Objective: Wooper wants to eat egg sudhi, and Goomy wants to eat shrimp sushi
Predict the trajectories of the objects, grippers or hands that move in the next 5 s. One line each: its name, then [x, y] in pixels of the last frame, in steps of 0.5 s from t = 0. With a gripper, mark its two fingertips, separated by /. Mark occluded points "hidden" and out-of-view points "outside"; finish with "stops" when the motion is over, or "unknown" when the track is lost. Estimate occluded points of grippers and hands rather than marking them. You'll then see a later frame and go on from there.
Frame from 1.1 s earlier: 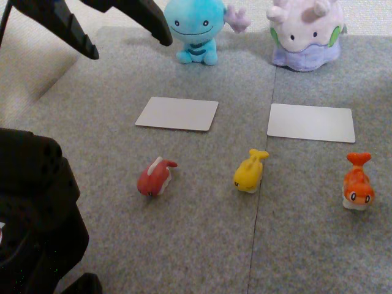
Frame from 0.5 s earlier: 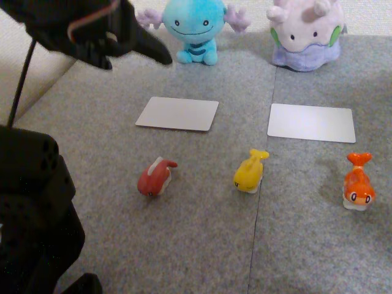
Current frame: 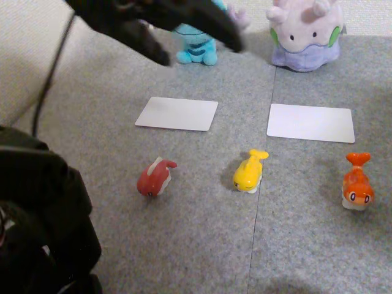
yellow fish-shaped sushi toy: [249, 173] [249, 173] [241, 171] [208, 102] [185, 74] [179, 103] [178, 109] stops
orange fish-shaped sushi toy: [358, 183] [358, 183] [358, 183] [358, 183] [358, 183] [358, 183] [358, 183] [358, 183] [358, 183] [343, 179] [327, 142]
gripper: [170, 70]/[213, 64] [224, 165]/[268, 169] [235, 192]/[252, 195] [212, 146]/[218, 146] [177, 94]/[181, 94] [177, 125]/[195, 126] [168, 71]/[216, 72] [314, 115]/[391, 113] [340, 205]/outside [322, 203]/[351, 207] [324, 196]/[331, 198]

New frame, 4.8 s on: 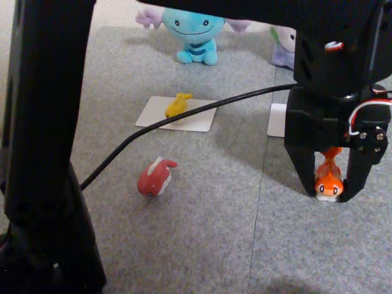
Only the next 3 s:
orange fish-shaped sushi toy: [329, 175] [323, 93] [298, 106] stops
gripper: [321, 200]/[328, 201] [318, 127]/[324, 127] [296, 129]/[302, 129] [291, 131]/[320, 133] [227, 56]/[266, 56] [74, 27]/[115, 25] [84, 113]/[122, 114]

